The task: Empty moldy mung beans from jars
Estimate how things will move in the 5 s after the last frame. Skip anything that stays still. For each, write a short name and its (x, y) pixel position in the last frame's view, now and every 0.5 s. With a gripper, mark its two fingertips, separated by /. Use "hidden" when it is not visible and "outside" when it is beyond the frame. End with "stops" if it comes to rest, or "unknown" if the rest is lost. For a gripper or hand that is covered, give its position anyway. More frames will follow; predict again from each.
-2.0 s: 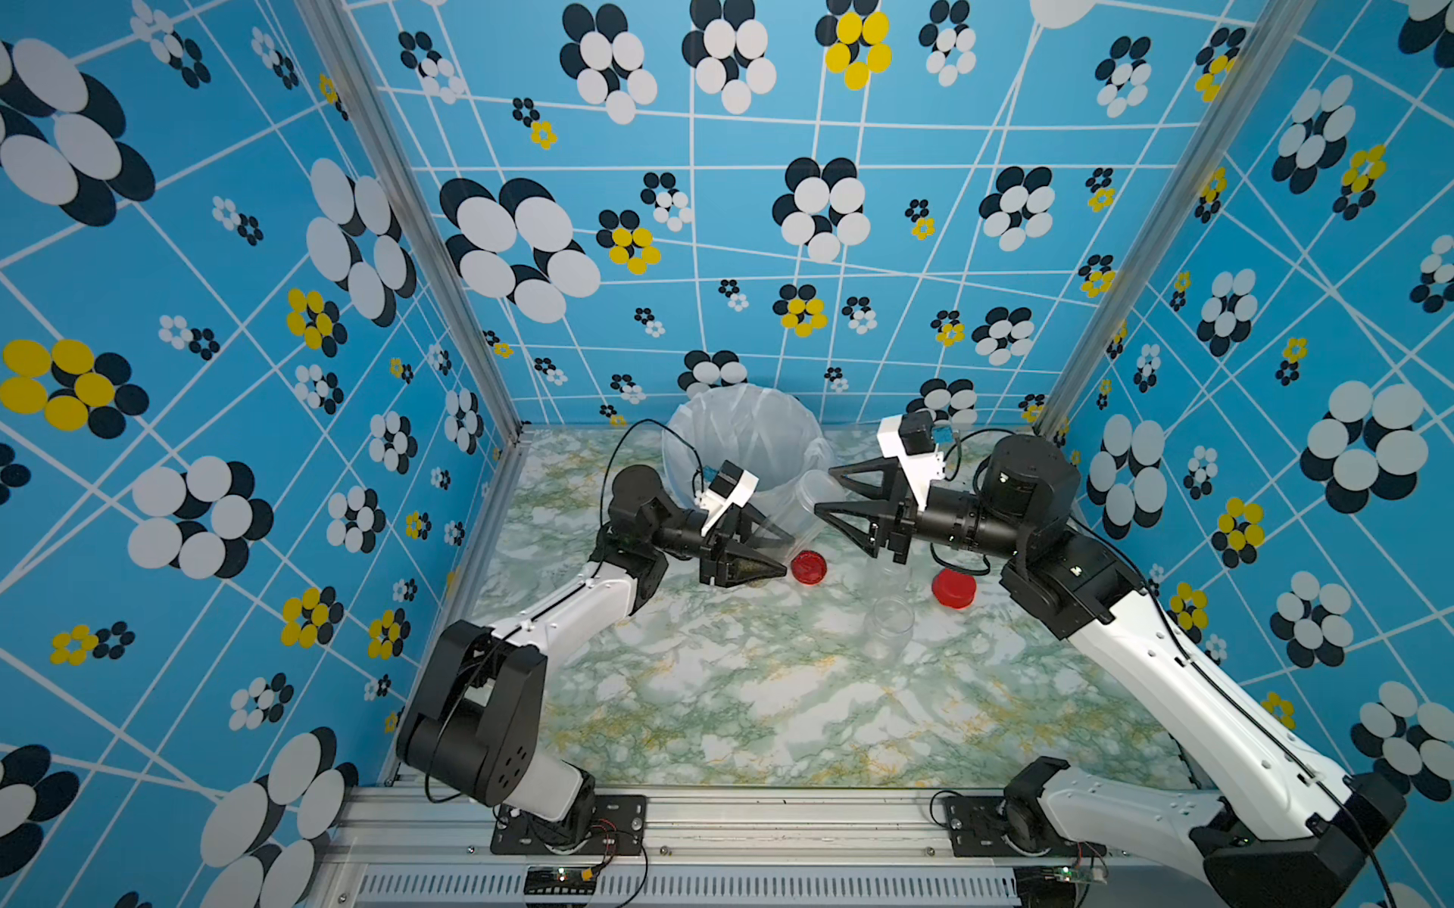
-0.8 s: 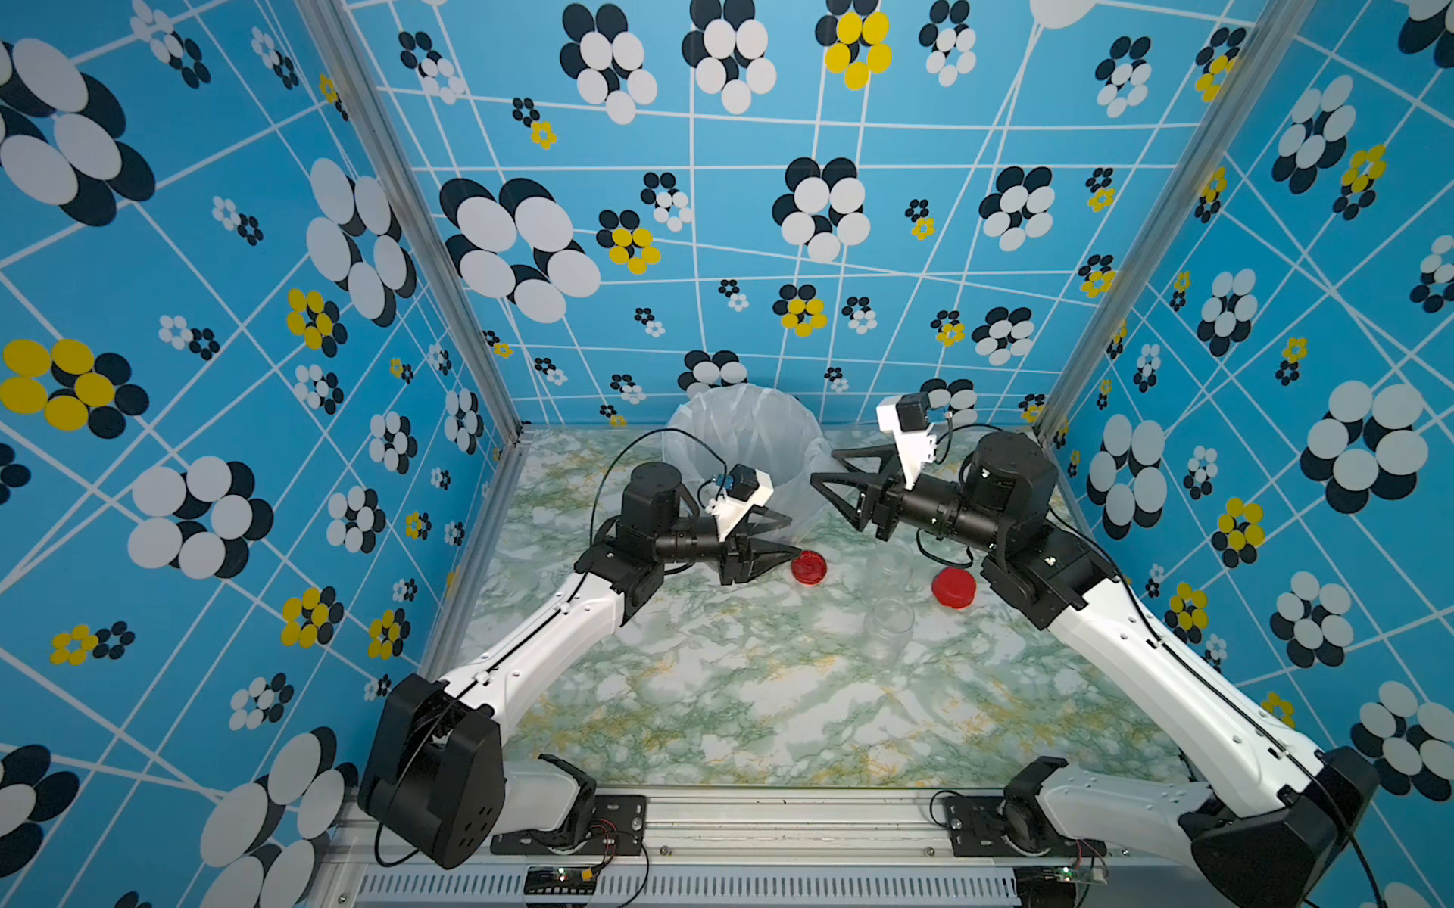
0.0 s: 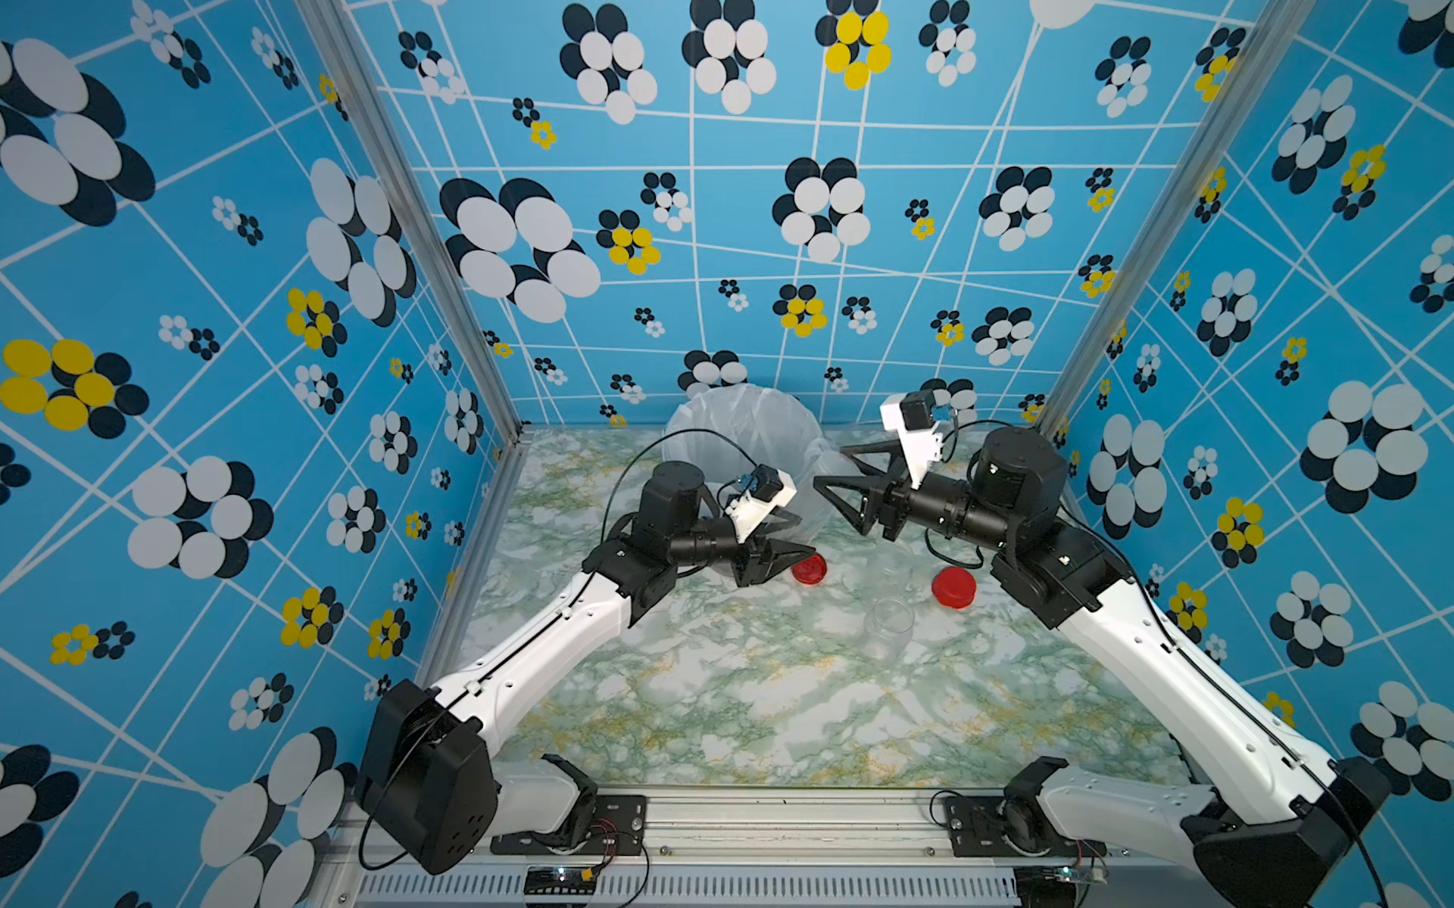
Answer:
clear plastic jar: (797, 504) (800, 504) (802, 515) (797, 504) (795, 499) (795, 504) (797, 506) (796, 502) (794, 501) (793, 500) (776, 482)
robot's left gripper: (800, 522)/(812, 550) (798, 520)/(813, 548) (802, 535)/(811, 565) (791, 521)/(807, 548) (790, 515)/(808, 541) (792, 520)/(805, 549) (799, 534)/(807, 563) (797, 520)/(810, 547) (789, 516)/(804, 543) (791, 522)/(803, 551) (758, 499)/(777, 521)
robot's right gripper: (814, 482)/(838, 455) (818, 472)/(837, 456) (814, 510)/(826, 476) (805, 483)/(828, 457) (811, 469)/(831, 453) (815, 492)/(828, 463) (818, 514)/(828, 474) (813, 476)/(827, 454) (806, 474)/(822, 451) (822, 498)/(833, 468) (827, 509)/(841, 466)

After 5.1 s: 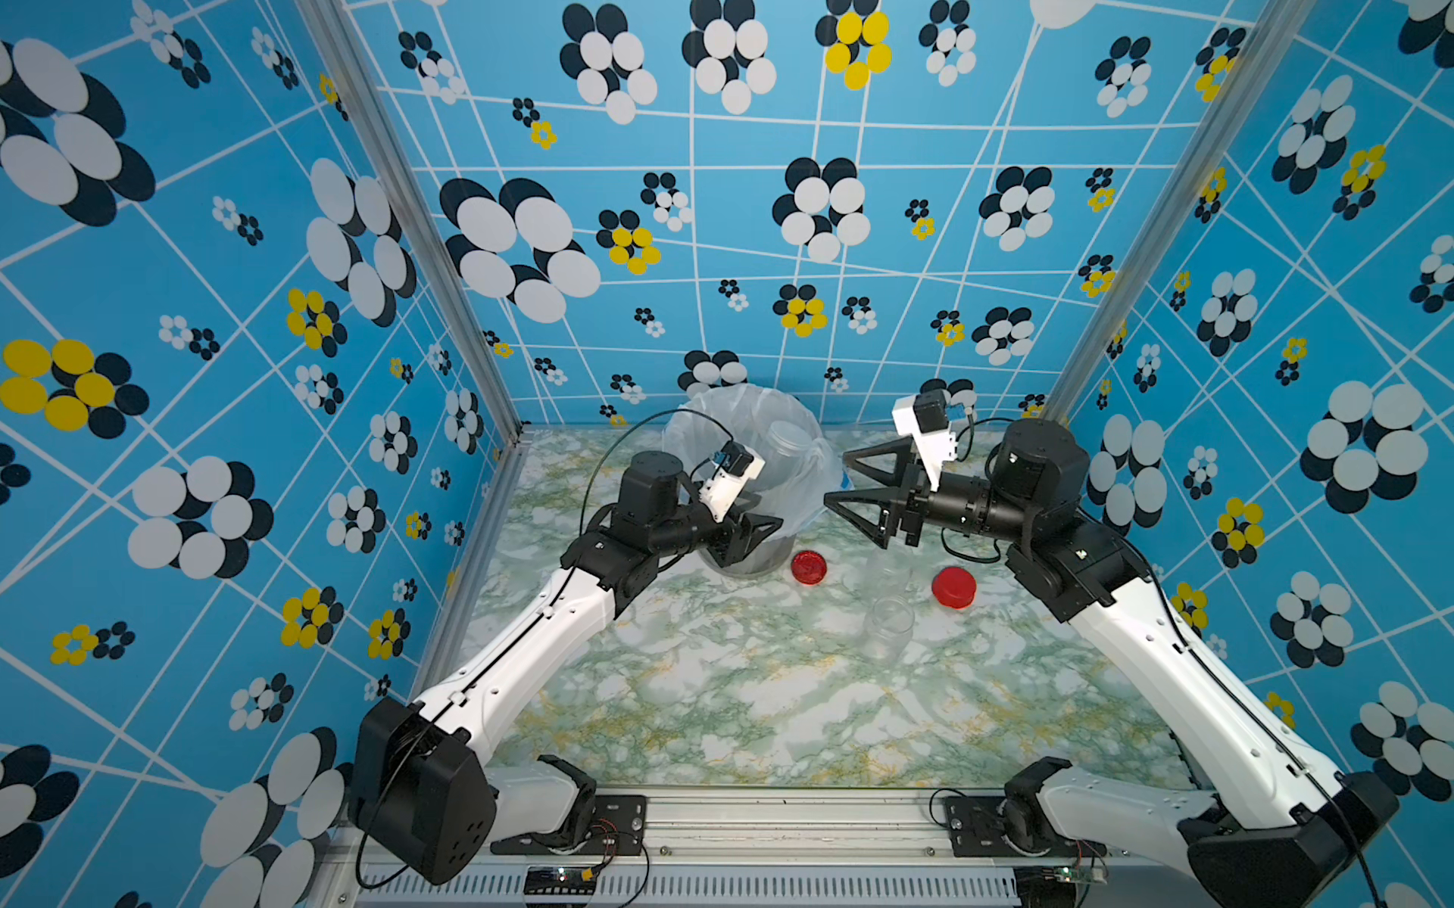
clear plastic jar: (770, 477) (791, 488) (788, 486) (788, 488) (788, 491) (788, 493) (788, 502) (802, 513) (809, 506) stops
robot's left gripper: (761, 501)/(781, 523) (782, 510)/(803, 533) (780, 507)/(801, 530) (778, 505)/(799, 530) (779, 509)/(800, 534) (779, 512)/(799, 537) (784, 516)/(797, 545) (794, 528)/(802, 560) (802, 524)/(815, 554) (806, 523)/(826, 551) (803, 516)/(824, 544)
robot's right gripper: (825, 498)/(843, 459) (803, 463)/(834, 448) (810, 456)/(830, 448) (814, 451)/(839, 434) (799, 459)/(823, 441) (795, 458)/(813, 446) (810, 479)/(821, 458) (820, 514)/(822, 475) (807, 506)/(831, 458) (830, 462)/(864, 444) (825, 459)/(850, 448)

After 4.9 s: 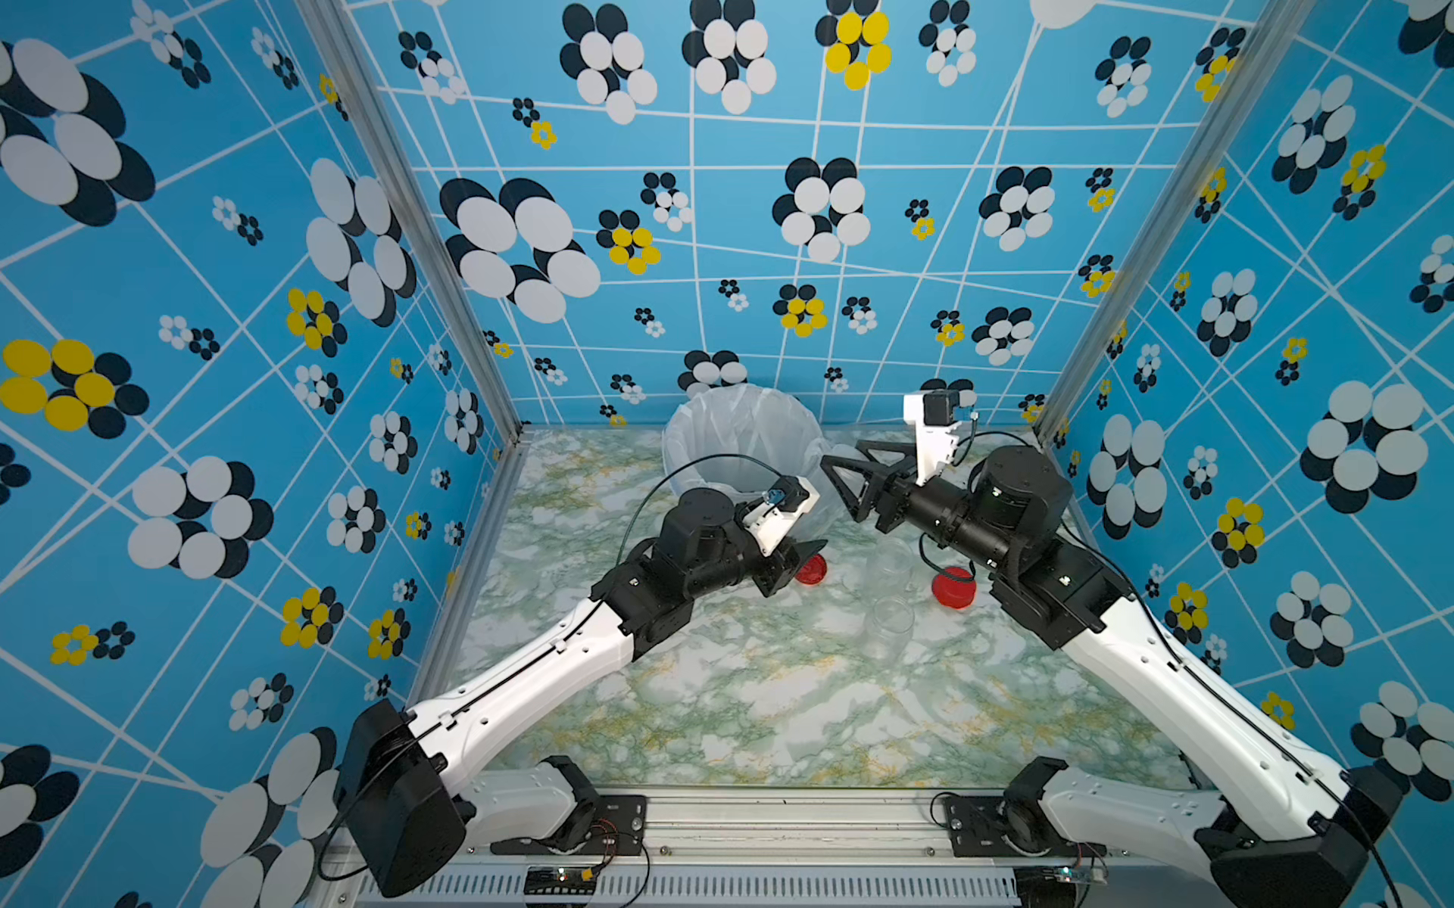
clear plastic jar: (813, 499) (808, 511) (804, 515) (801, 503) (786, 484) (786, 484) (786, 485) (786, 486) (786, 486) (787, 489) (793, 501)
robot's left gripper: (804, 515)/(825, 543) (799, 513)/(819, 541) (788, 520)/(802, 550) (797, 532)/(805, 564) (786, 519)/(799, 547) (773, 508)/(790, 533) (773, 512)/(791, 537) (773, 510)/(792, 535) (775, 509)/(794, 534) (774, 507)/(792, 533) (787, 521)/(801, 551)
robot's right gripper: (824, 460)/(857, 445) (827, 461)/(849, 449) (823, 484)/(834, 461) (827, 520)/(820, 476) (822, 512)/(832, 454) (816, 444)/(842, 424) (810, 438)/(834, 427) (811, 440)/(833, 432) (806, 445)/(823, 438) (806, 449)/(822, 438) (821, 501)/(815, 462)

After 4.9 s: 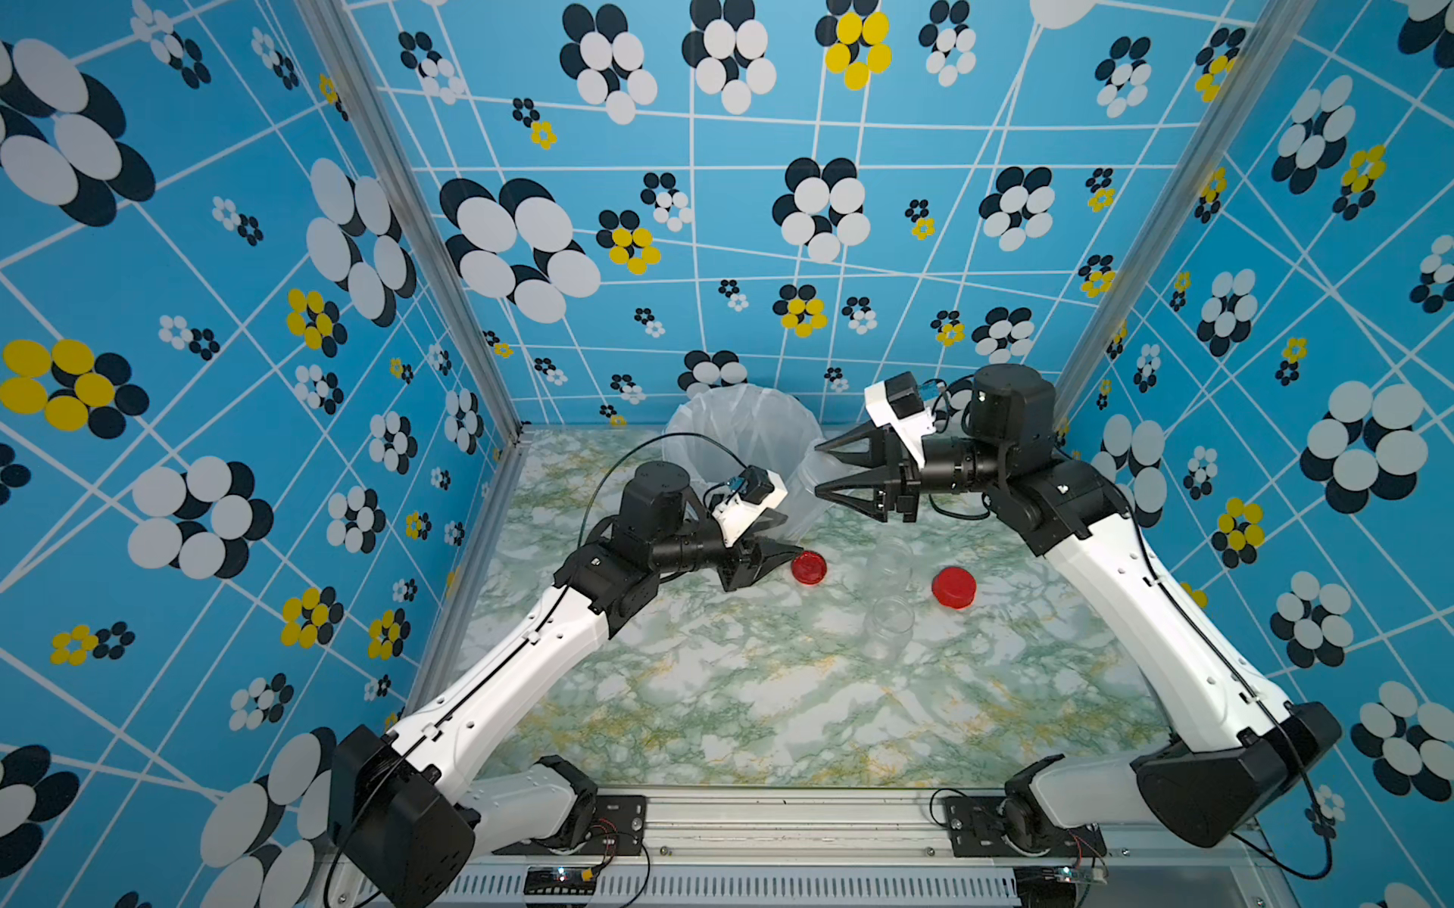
robot's right gripper: (816, 492)/(815, 457) (821, 514)/(820, 462) (799, 464)/(824, 442) (796, 449)/(817, 436) (792, 452)/(816, 437) (792, 452)/(811, 440) (804, 463)/(815, 441) (812, 493)/(812, 458) (816, 505)/(811, 469) (811, 492)/(820, 453) (834, 453)/(871, 439)

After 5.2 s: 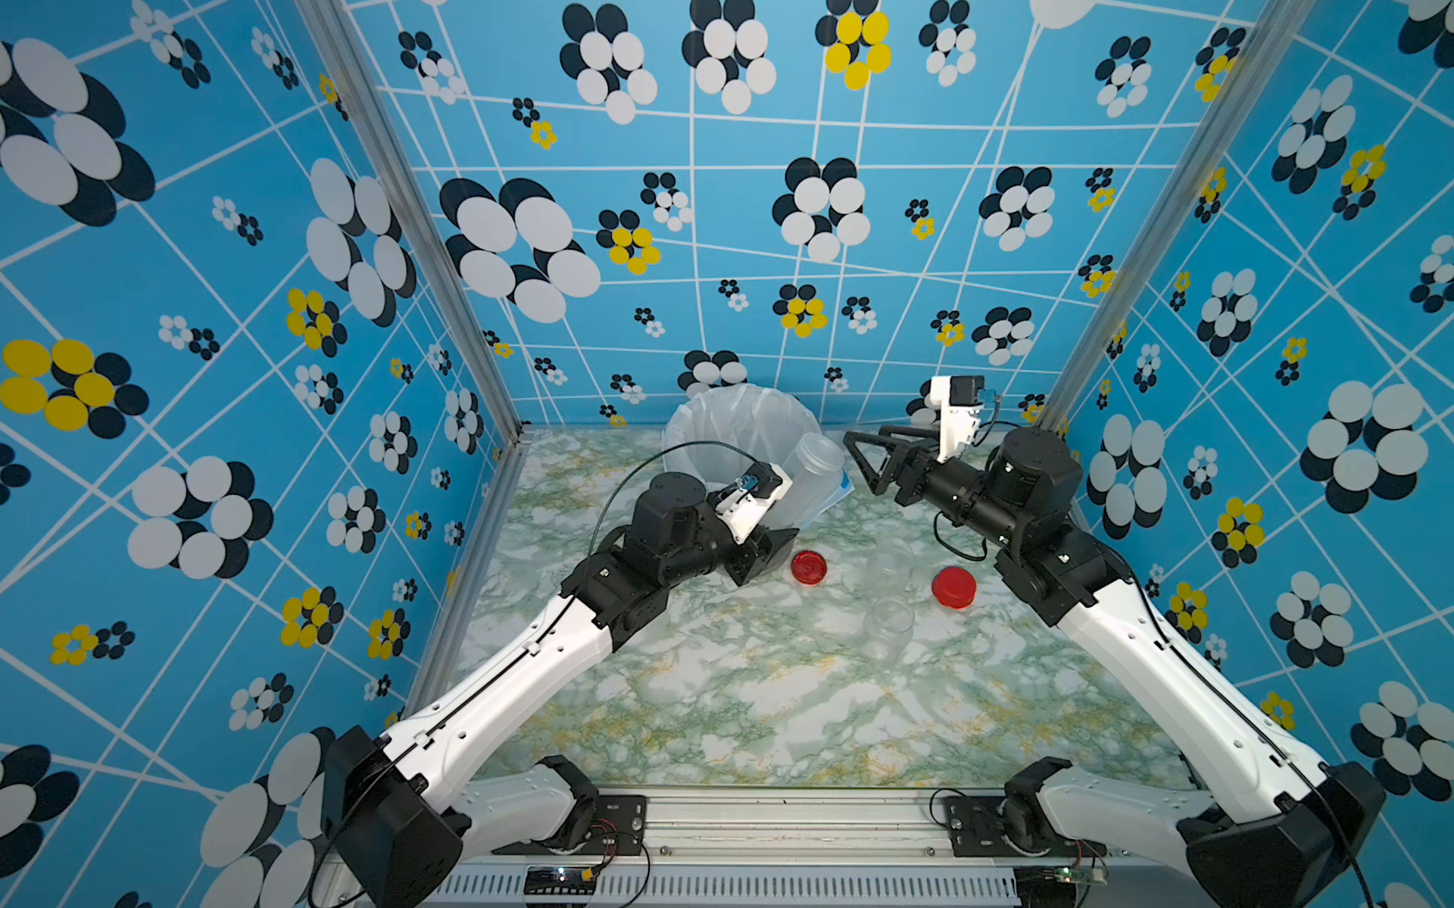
clear plastic jar: (793, 490) (793, 488) (793, 487) (792, 490) (791, 497) (793, 490) (795, 483) (808, 461) (827, 447) (811, 454) (813, 461)
robot's left gripper: (775, 505)/(796, 531) (774, 505)/(795, 530) (778, 503)/(799, 528) (770, 500)/(789, 526) (780, 510)/(790, 539) (778, 507)/(793, 547) (763, 478)/(805, 532) (770, 452)/(822, 507) (804, 446)/(822, 465) (800, 462)/(813, 484) (812, 481)/(819, 504)
robot's right gripper: (847, 436)/(880, 430) (825, 442)/(847, 434) (808, 450)/(823, 443) (806, 462)/(821, 447) (813, 496)/(817, 463) (816, 503)/(818, 466) (814, 483)/(823, 448) (821, 429)/(842, 409) (839, 414)/(861, 408) (828, 435)/(846, 419) (833, 452)/(846, 424)

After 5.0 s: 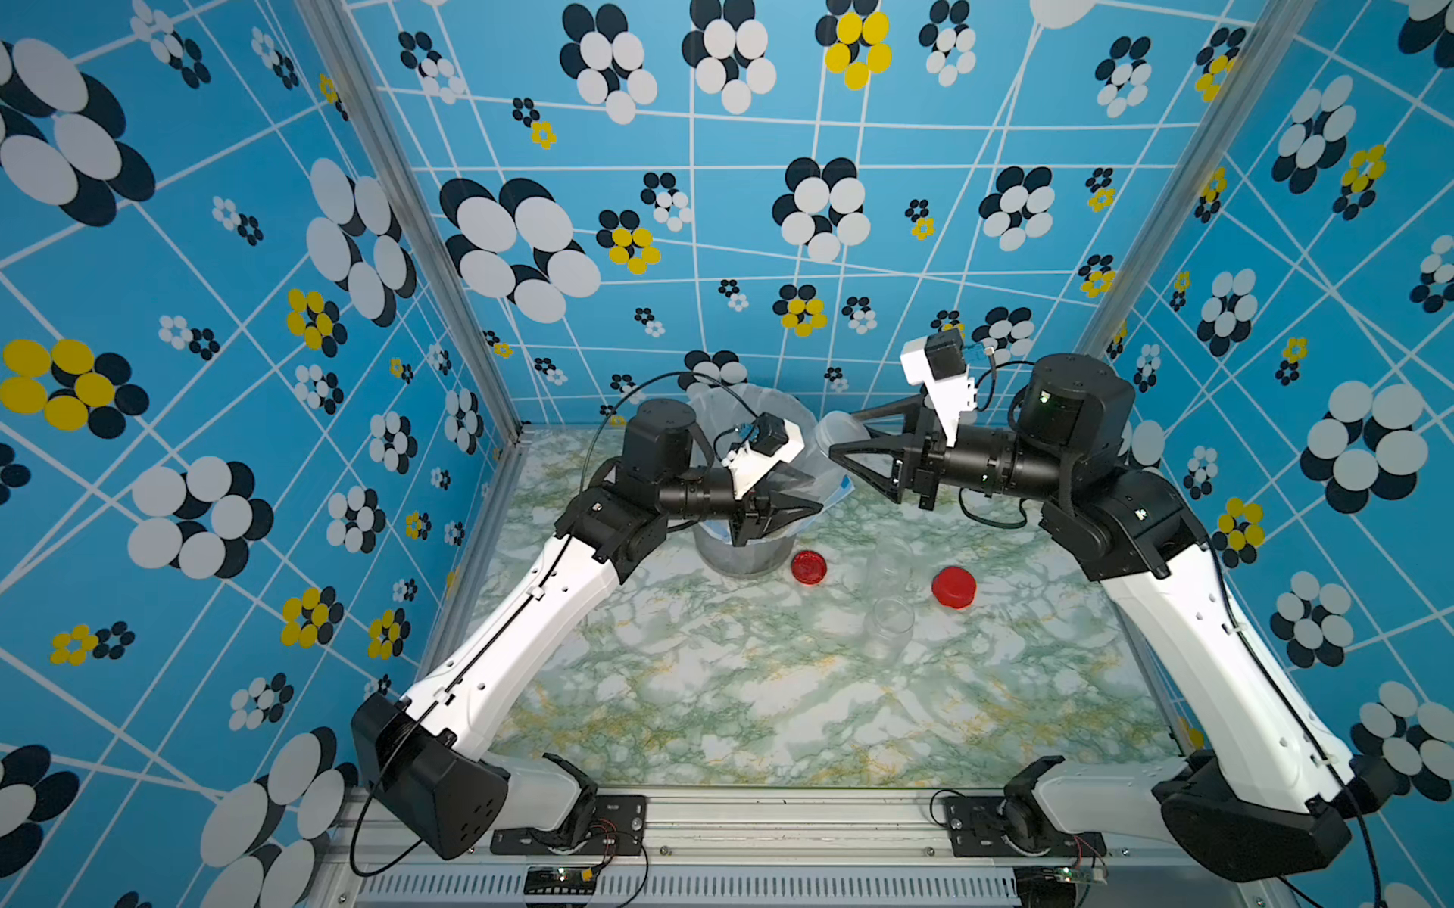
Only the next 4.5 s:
robot's left gripper: (812, 481)/(819, 504) (815, 515)/(813, 539) (814, 505)/(816, 528) (816, 499)/(821, 521) (814, 492)/(821, 513) (810, 485)/(819, 506) (801, 484)/(809, 505) (803, 494)/(805, 516) (793, 481)/(802, 502) (812, 485)/(825, 508)
robot's right gripper: (833, 452)/(846, 424) (843, 496)/(845, 457) (841, 483)/(847, 449) (821, 471)/(839, 433) (822, 465)/(848, 432) (841, 444)/(860, 426) (831, 446)/(850, 425) (841, 483)/(850, 444) (842, 463)/(878, 415) (857, 437)/(895, 434)

